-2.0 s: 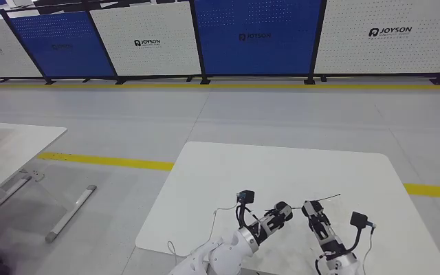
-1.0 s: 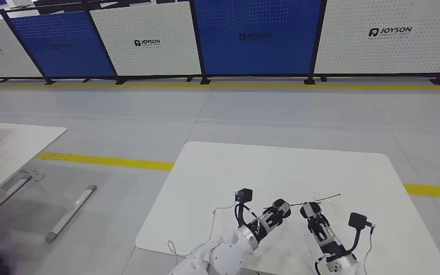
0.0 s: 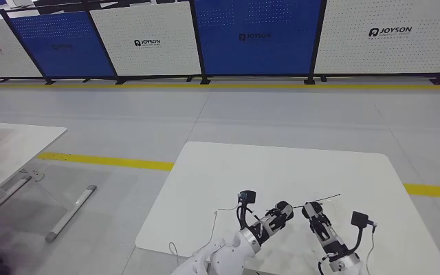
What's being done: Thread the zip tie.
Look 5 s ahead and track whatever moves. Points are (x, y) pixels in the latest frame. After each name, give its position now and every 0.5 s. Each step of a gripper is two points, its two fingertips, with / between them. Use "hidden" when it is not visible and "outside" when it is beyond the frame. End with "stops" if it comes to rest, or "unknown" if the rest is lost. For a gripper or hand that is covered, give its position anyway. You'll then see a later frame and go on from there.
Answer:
black zip tie: (307, 206) (306, 206) (305, 206) (306, 206) (307, 205) (308, 205) (307, 205) (304, 206) (303, 205) (304, 201) (299, 196)
robot's left gripper: (292, 205)/(293, 205) (294, 205)/(294, 205) (288, 206)/(297, 206) (292, 205)/(292, 205) (293, 206)/(293, 206) (285, 204)/(296, 205) (287, 203)/(291, 203) (290, 204)/(290, 204) (289, 203)/(289, 203) (287, 195)/(287, 195) (282, 194)/(282, 193)
robot's right gripper: (304, 202)/(306, 203) (302, 204)/(302, 204) (303, 202)/(303, 203) (304, 203)/(304, 203) (304, 202)/(304, 202) (306, 201)/(306, 201) (306, 202)/(306, 202) (302, 203)/(302, 203) (298, 203)/(302, 203) (303, 207)/(315, 208) (304, 209)/(323, 206)

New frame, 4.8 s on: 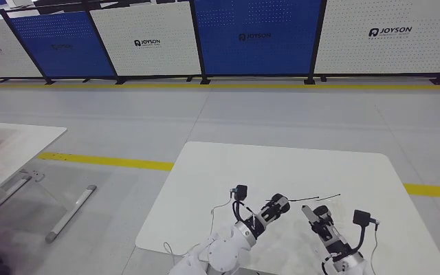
black zip tie: (304, 199) (295, 193) (297, 194) (299, 196) (299, 196) (299, 196) (301, 196) (303, 197) stops
robot's right gripper: (302, 207)/(315, 208) (306, 213)/(335, 205) (296, 214)/(326, 206) (293, 213)/(324, 205) (293, 213)/(324, 205) (289, 211)/(320, 199) (290, 211)/(325, 198) (289, 208)/(316, 198) (288, 206)/(308, 197) (290, 204)/(303, 198) (292, 202)/(300, 198)

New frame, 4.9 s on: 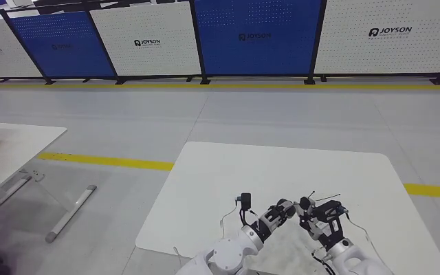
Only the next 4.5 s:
black zip tie: (306, 199) (302, 198) (306, 199) (305, 198) (305, 197) (304, 200) (303, 202) (303, 205) (301, 207) (298, 208)
robot's left gripper: (292, 200)/(292, 200) (293, 200)/(293, 200) (293, 199)/(293, 199) (291, 197)/(291, 197) (291, 197)/(291, 197) (292, 198)/(292, 198) (293, 198)/(293, 198) (292, 197)/(292, 196) (290, 198)/(290, 198) (284, 192)/(284, 192)
robot's right gripper: (292, 202)/(300, 199) (296, 201)/(297, 201) (295, 202)/(295, 201) (291, 205)/(303, 199) (292, 203)/(303, 198) (297, 200)/(298, 200) (295, 202)/(295, 202) (294, 203)/(294, 203) (293, 204)/(293, 203) (298, 201)/(314, 195)

